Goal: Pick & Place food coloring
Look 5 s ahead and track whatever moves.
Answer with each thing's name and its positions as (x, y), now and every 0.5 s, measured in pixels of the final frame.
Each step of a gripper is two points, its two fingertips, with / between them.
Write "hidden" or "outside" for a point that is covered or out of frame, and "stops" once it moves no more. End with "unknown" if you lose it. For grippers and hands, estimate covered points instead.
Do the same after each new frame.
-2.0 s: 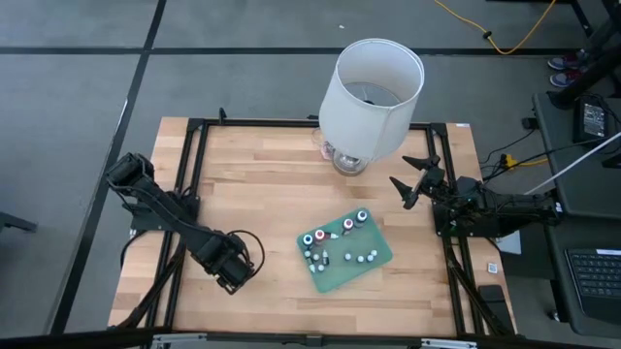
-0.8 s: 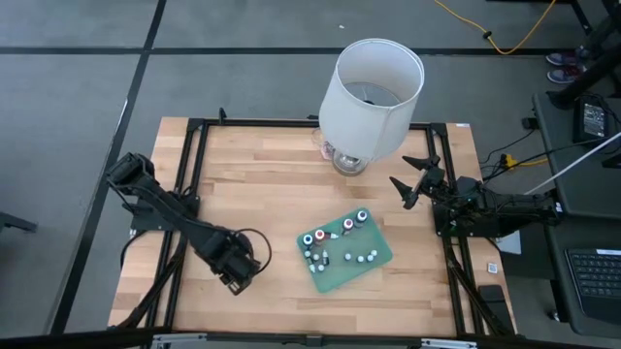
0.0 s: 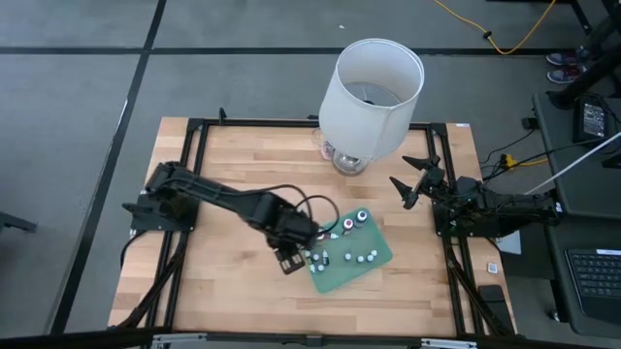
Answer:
robot's left gripper: (284, 244)/(287, 251) (304, 246)/(307, 254) (317, 248)/(319, 255) (318, 244)/(320, 252) (316, 238)/(318, 246) (315, 241)/(317, 248) (311, 244)/(312, 252) (317, 245)/(319, 255) (320, 231)/(322, 242) (306, 213)/(308, 234) (261, 192)/(265, 212)

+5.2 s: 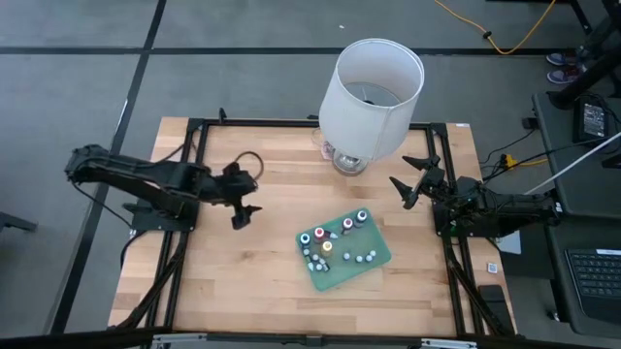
robot's left gripper: (257, 187)/(262, 207) (241, 169)/(251, 187) (240, 157)/(249, 174) (232, 153)/(244, 167) (231, 151)/(244, 168) (228, 144)/(242, 161) stops

